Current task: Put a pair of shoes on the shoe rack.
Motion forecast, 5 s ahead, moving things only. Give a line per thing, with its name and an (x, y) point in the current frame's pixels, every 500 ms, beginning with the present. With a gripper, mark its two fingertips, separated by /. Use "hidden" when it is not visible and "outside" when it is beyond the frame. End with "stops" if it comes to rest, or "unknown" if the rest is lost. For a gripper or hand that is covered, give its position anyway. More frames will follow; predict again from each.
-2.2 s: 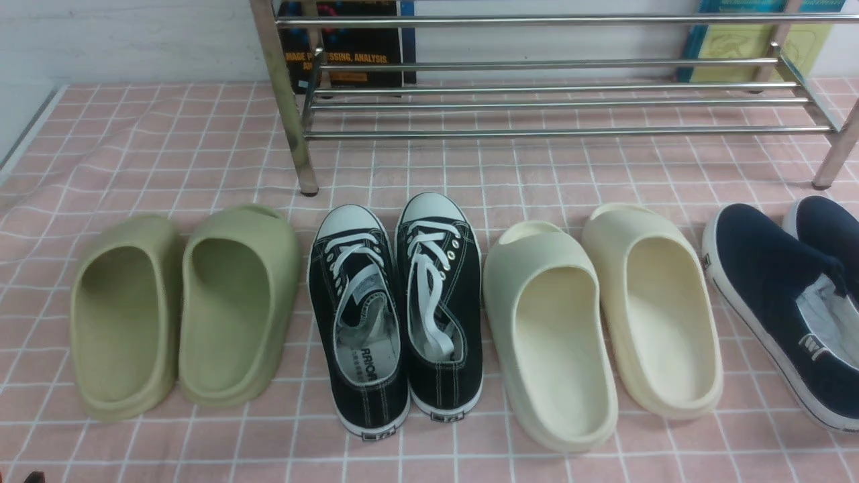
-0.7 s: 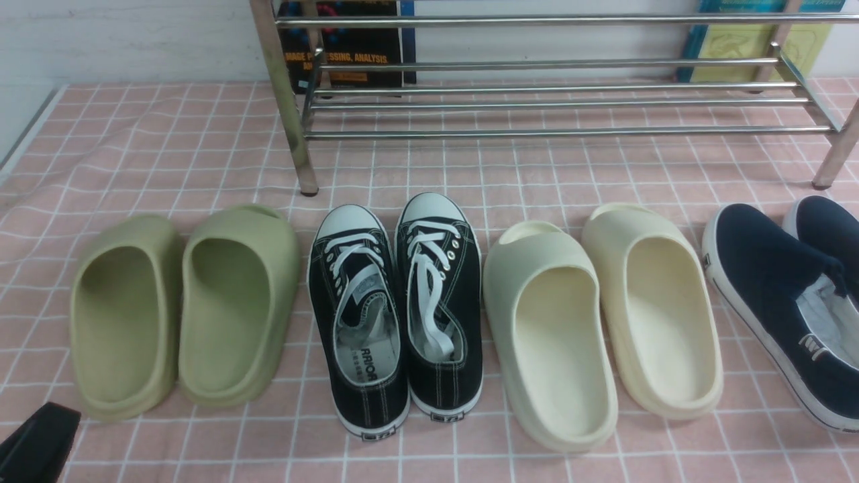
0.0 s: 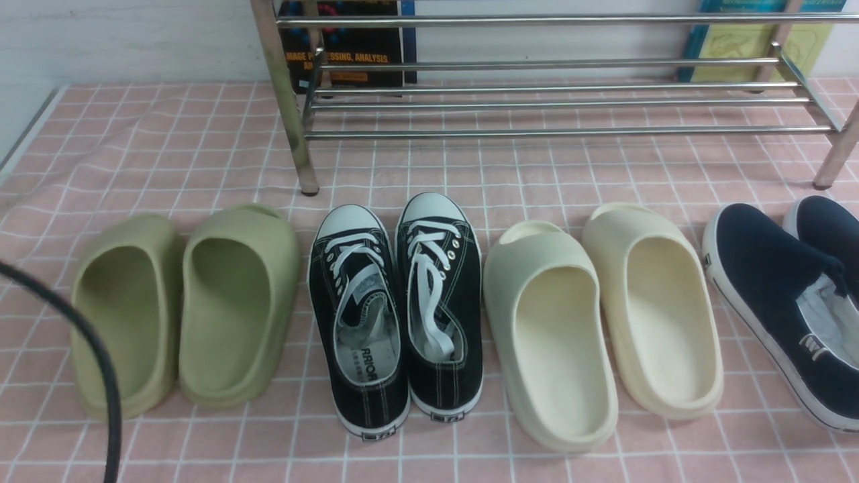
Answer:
black canvas sneaker with white laces: (358, 322) (358, 322) (358, 322) (361, 288) (366, 193) (356, 129) (380, 112) (397, 104) stops
robot's left gripper: outside (190, 351)/(248, 364) (342, 368)/(391, 367) (340, 333)/(343, 333) (344, 160)/(346, 160) (340, 124)/(342, 124) (376, 100)/(378, 99) (392, 80)/(397, 78) (348, 85)/(387, 68) (338, 198)/(399, 196) (397, 317)/(457, 324)

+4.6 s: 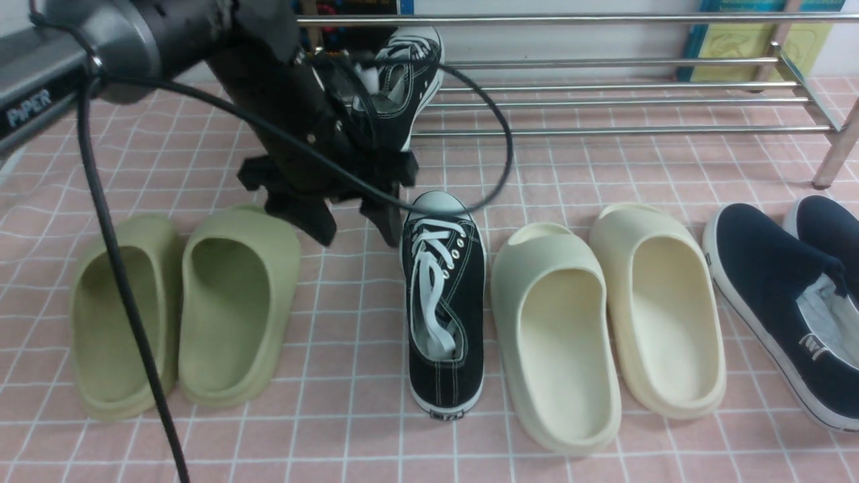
black canvas sneaker with white laces: (443, 305) (445, 292) (447, 280) (455, 211) (466, 127) (474, 113) (476, 120) (479, 126) (479, 127) (477, 126) (474, 114)
robot's left gripper: (362, 237)/(422, 237) (395, 315)/(450, 320) (431, 319)/(433, 319) (465, 219)/(467, 218) (467, 147)/(468, 147) (475, 122)/(480, 120) (462, 103)/(490, 96) (428, 99)/(428, 99) (490, 263)/(490, 263) (503, 235)/(503, 236) (507, 175)/(508, 175)

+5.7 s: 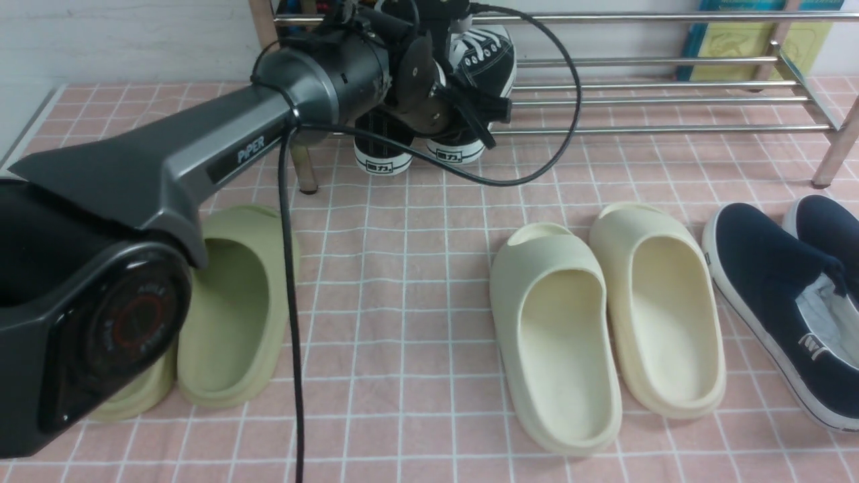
robot's left gripper: (482, 122)/(483, 122) (453, 24)/(453, 24) (221, 47)/(224, 47) outside outside outside (15, 473)/(19, 473) (32, 479)/(35, 479) (32, 479)/(36, 479) (28, 479)/(36, 479) (19, 479)/(28, 479)

